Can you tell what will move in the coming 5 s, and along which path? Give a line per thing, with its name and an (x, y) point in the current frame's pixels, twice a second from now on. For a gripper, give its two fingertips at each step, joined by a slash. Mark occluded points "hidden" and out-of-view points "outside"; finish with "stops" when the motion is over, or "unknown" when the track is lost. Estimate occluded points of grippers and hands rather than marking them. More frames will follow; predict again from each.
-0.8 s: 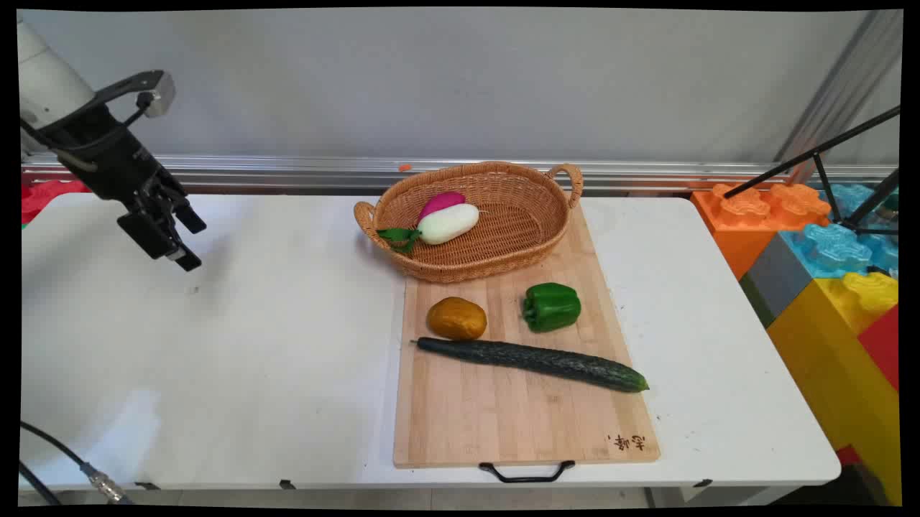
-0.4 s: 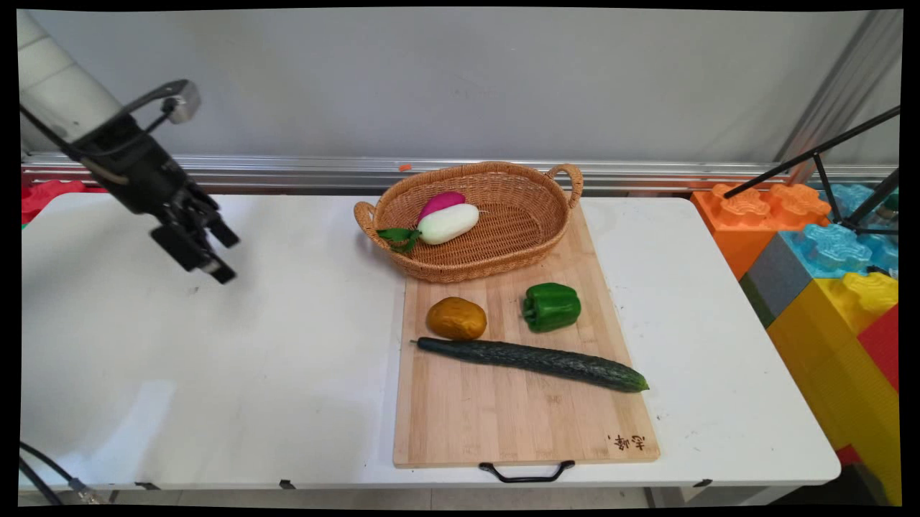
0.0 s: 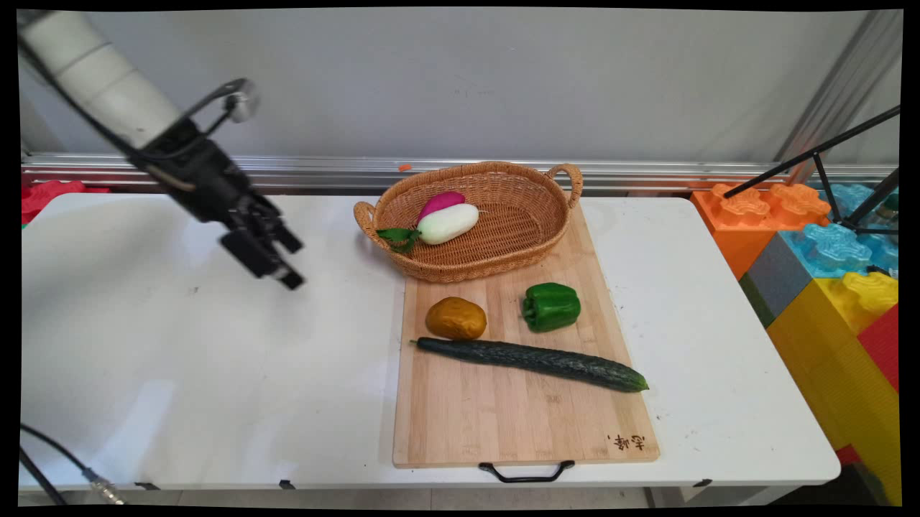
long green cucumber: (535, 362) (535, 362) (535, 362) (535, 362) (535, 362) (541, 355) (543, 307) (542, 240) (542, 172) (516, 201) (507, 223)
black robot gripper: (298, 284)/(298, 247) (416, 321)/(410, 276) (490, 358)/(486, 305) (512, 371)/(508, 318) (521, 371)/(517, 334) (527, 364)/(525, 339) (530, 317)/(526, 296) (531, 252)/(525, 231) (532, 187)/(523, 167) (507, 214)/(499, 193) (498, 234)/(490, 214)

